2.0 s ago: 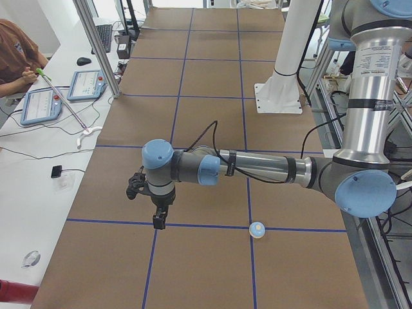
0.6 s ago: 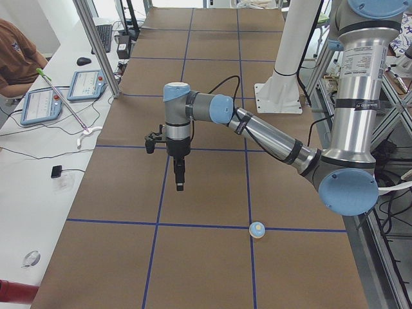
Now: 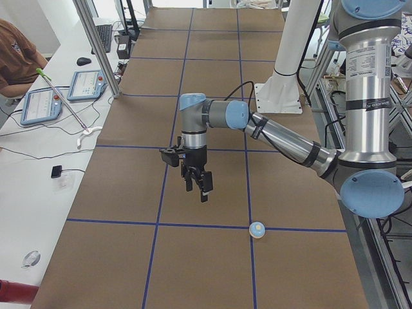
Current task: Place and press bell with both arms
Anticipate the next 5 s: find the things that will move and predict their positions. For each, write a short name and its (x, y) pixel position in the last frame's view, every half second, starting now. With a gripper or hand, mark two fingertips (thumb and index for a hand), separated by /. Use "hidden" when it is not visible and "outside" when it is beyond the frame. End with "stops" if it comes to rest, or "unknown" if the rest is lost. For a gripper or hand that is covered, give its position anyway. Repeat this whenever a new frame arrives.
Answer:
robot's left gripper: (211, 204)/(195, 195) (237, 206)/(215, 203) (252, 199)/(230, 200) (262, 203)/(240, 207) (263, 213)/(242, 217) (262, 219)/(242, 223) (263, 222)/(243, 227) (266, 225)/(246, 229) (267, 227)/(247, 231) (269, 228)/(249, 232) (269, 232)/(253, 235)

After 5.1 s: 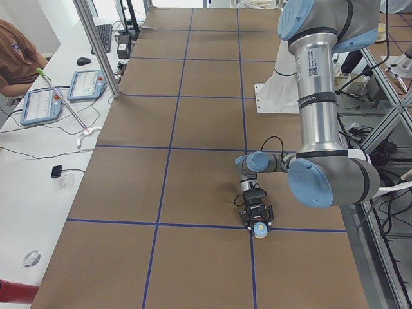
small blue bell: (259, 230) (235, 215) (210, 200) (185, 185) (158, 147) (159, 119) (169, 96) (173, 91) (176, 90) (177, 92) (180, 93)
robot's left gripper: (268, 233)/(254, 236) (272, 227)/(257, 230) (261, 220)/(246, 222) (195, 194)/(182, 192) (153, 151)/(147, 143) (157, 121)/(158, 112) (165, 101)/(168, 93) (171, 95)/(174, 88) (171, 94)/(174, 88) (173, 97)/(176, 90) (177, 96)/(180, 89)

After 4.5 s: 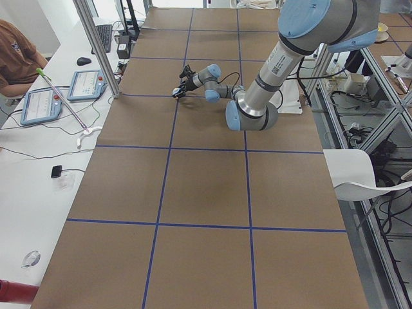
seated person's hand: outside outside outside outside outside outside outside (56, 47)/(59, 45) (57, 46)/(60, 44) (56, 46)/(60, 45) (49, 54)/(53, 55)
robot's left gripper: (174, 97)/(176, 90) (177, 96)/(180, 88) (170, 90)/(174, 81) (149, 97)/(154, 87) (140, 117)/(146, 106) (139, 132)/(146, 120) (140, 142)/(148, 129) (142, 144)/(150, 132) stops
robot's right gripper: (209, 4)/outside (209, 4)/outside (207, 3)/outside (198, 3)/outside (181, 20)/(181, 15) (177, 38)/(179, 35) (180, 56)/(180, 56) (182, 68)/(182, 68) (181, 77)/(181, 77) (182, 83)/(182, 83) (182, 85)/(182, 85)

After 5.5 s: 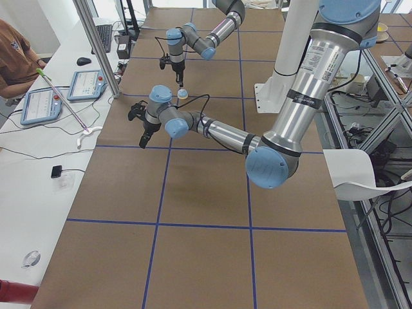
robot's left gripper: (143, 147)/(151, 135) (142, 148)/(150, 135) (142, 148)/(150, 135) (142, 148)/(150, 135) (142, 148)/(150, 135) (143, 148)/(151, 136) (143, 153)/(151, 140) (135, 172)/(146, 158) (134, 205)/(148, 187) (147, 236)/(161, 214) (158, 231)/(169, 209)
robot's right gripper: (182, 87)/(182, 87) (181, 87)/(181, 87) (181, 89)/(181, 89) (182, 90)/(182, 90) (180, 89)/(180, 89) (179, 80)/(180, 78) (180, 57)/(183, 50) (186, 33)/(186, 26) (198, 12)/(196, 5) (206, 5)/outside (210, 7)/(209, 2)

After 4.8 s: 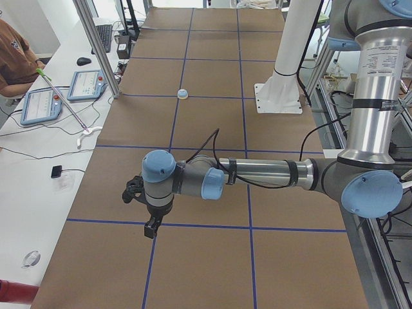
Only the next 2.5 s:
robot's left gripper: (154, 234)/(166, 212) (164, 230)/(174, 207) stops

